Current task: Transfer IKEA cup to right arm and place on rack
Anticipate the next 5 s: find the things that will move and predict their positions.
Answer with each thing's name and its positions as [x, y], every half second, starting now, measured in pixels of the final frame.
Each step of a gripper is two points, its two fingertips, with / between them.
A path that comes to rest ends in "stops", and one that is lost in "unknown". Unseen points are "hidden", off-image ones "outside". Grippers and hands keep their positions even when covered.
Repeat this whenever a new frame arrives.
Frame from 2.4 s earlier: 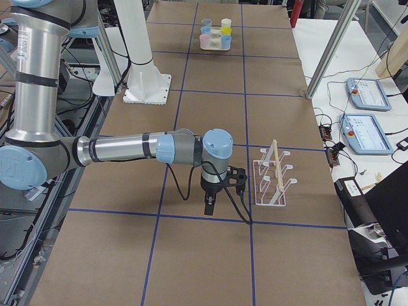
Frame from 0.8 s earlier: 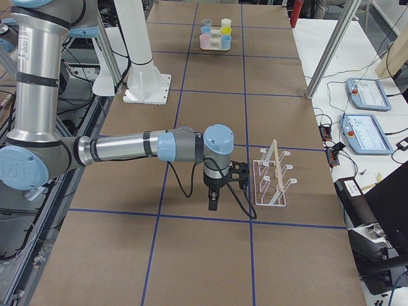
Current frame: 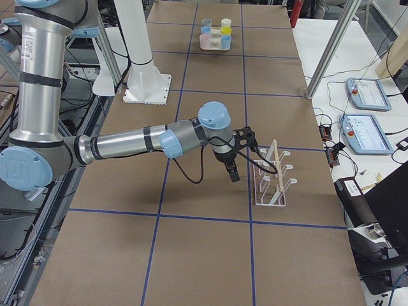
white cup: [226, 25] [226, 25] [226, 25] [226, 25] [226, 25] [226, 25] [226, 25] [228, 22] [232, 18] [236, 11] [239, 6]
robot's left gripper: outside outside [236, 4]/[229, 10] [234, 13]/[227, 18] [233, 16]/[227, 21] [231, 20]/[228, 22] [230, 21]/[229, 22] [229, 22]/[229, 22] [235, 14]/[235, 14] [242, 4]/[242, 4] outside
robot's right gripper: [228, 157]/[235, 176] [222, 138]/[229, 156] [220, 131]/[225, 150] [220, 131]/[225, 149] [219, 131]/[225, 149] [219, 131]/[225, 149] [219, 131]/[225, 149] [219, 131]/[225, 149] [223, 128]/[230, 145] [230, 113]/[240, 129] [232, 101]/[245, 115]

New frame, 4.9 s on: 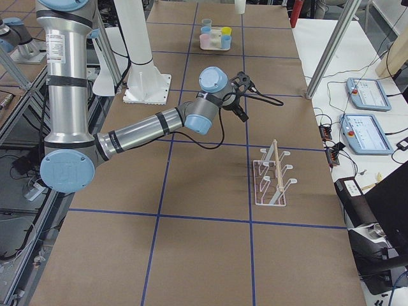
white cup: [240, 5] [237, 11] [235, 18] [230, 25] [226, 33] [223, 39] stops
robot's left gripper: [242, 0]/[242, 0] [236, 5]/[237, 5] [237, 19]/[237, 19] [239, 32]/[239, 32] [230, 38]/[230, 38] [223, 38]/[223, 38] [222, 40]/[222, 40] [220, 42]/[220, 42] stops
robot's right gripper: [232, 102]/[244, 117] [236, 88]/[248, 100] [233, 67]/[246, 77] [223, 54]/[236, 62] [216, 51]/[229, 57] [214, 51]/[227, 56] stops

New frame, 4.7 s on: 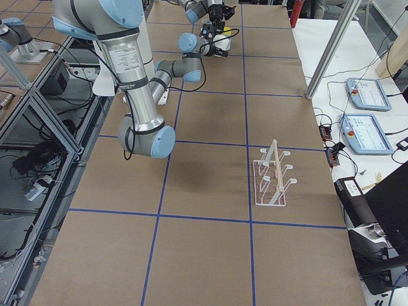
white cup: [222, 42] [222, 42] [222, 42] [222, 42] [222, 42] [226, 47] [237, 60] [252, 81] [258, 104] [263, 127] [266, 144]
robot's left gripper: [220, 43]/[220, 43] [220, 44]/[220, 44] [220, 44]/[220, 43] [218, 44]/[220, 43] [217, 41]/[222, 36] [223, 28]/[226, 24] [224, 25]/[224, 22] [226, 21]/[222, 21] stops
robot's right gripper: [214, 50]/[227, 54] [214, 49]/[226, 54] [215, 50]/[226, 53] [216, 50]/[226, 54] [216, 51]/[226, 54] [217, 53]/[227, 56] [231, 68]/[242, 71] [250, 89]/[263, 88] [264, 118]/[279, 112] [265, 144]/[280, 135] [264, 150]/[277, 141]

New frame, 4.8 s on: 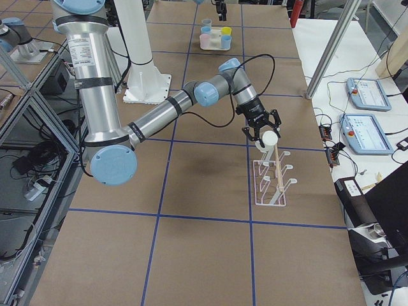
white cup: [266, 141] [266, 148] [265, 155] [265, 160] [265, 162] [265, 165] [265, 168] [263, 169] stops
robot's left gripper: [226, 21]/[222, 21] [226, 21]/[222, 21] [225, 21]/[222, 21] [225, 21]/[222, 21] [225, 21]/[222, 21] [225, 21]/[222, 21] [225, 21]/[222, 21] [225, 21]/[222, 21] [232, 15]/[227, 17] [236, 13]/[231, 18] [237, 12]/[232, 18]
robot's right gripper: [264, 148]/[278, 139] [263, 155]/[277, 146] [264, 163]/[277, 154] [264, 165]/[276, 157] [263, 167]/[275, 158] [262, 167]/[274, 158] [260, 167]/[274, 156] [259, 161]/[276, 149] [253, 143]/[270, 132] [240, 123]/[257, 120] [231, 99]/[244, 104]

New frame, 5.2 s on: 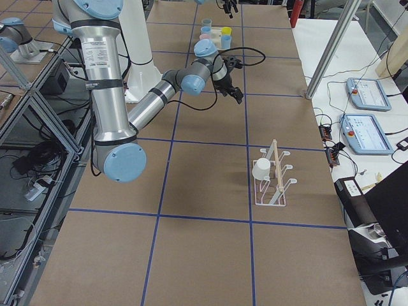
yellow cup: [226, 32] [226, 32] [226, 32] [226, 32] [226, 32] [232, 22] [232, 13] [222, 19] [211, 28] [207, 35] [205, 41]
robot's left gripper: [238, 12]/[233, 18] [236, 16]/[232, 22] [232, 25]/[228, 31] [230, 30]/[227, 33] [229, 30]/[229, 30] [236, 17]/[236, 17] [234, 9]/[234, 9] [227, 15]/[227, 15] [214, 29]/[214, 29] [208, 37]/[208, 37] [207, 43]/[207, 43]
robot's right gripper: [227, 96]/[240, 102] [222, 95]/[235, 102] [221, 95]/[234, 102] [221, 95]/[234, 102] [221, 95]/[234, 102] [219, 93]/[232, 100] [216, 87]/[230, 93] [209, 78]/[223, 84] [203, 67]/[217, 72] [198, 61]/[212, 65] [197, 59]/[211, 63]

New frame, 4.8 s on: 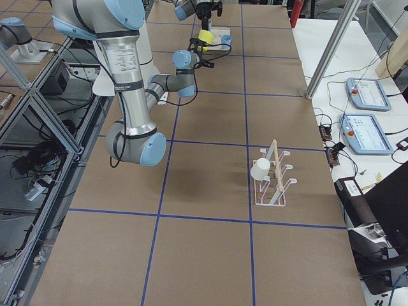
yellow cup: [205, 40] [205, 43] [205, 46] [205, 48] [205, 48] [205, 48] [205, 49] [214, 53] [231, 75] [249, 98] [259, 112]
robot's left gripper: [207, 41]/[207, 41] [208, 46]/[208, 45] [207, 48]/[207, 48] [206, 49]/[206, 49] [206, 49]/[206, 48] [206, 48]/[206, 48] [207, 48]/[207, 44] [217, 41]/[216, 37] [225, 31]/[222, 30] [226, 27]/[221, 27] [226, 26]/[221, 26]
robot's right gripper: [197, 60]/[211, 64] [196, 57]/[210, 62] [193, 54]/[208, 59] [194, 53]/[208, 58] [196, 53]/[209, 57] [198, 53]/[208, 57] [198, 54]/[208, 57] [207, 61]/[217, 64] [222, 76]/[232, 80] [241, 101]/[253, 101] [266, 129]/[281, 125]

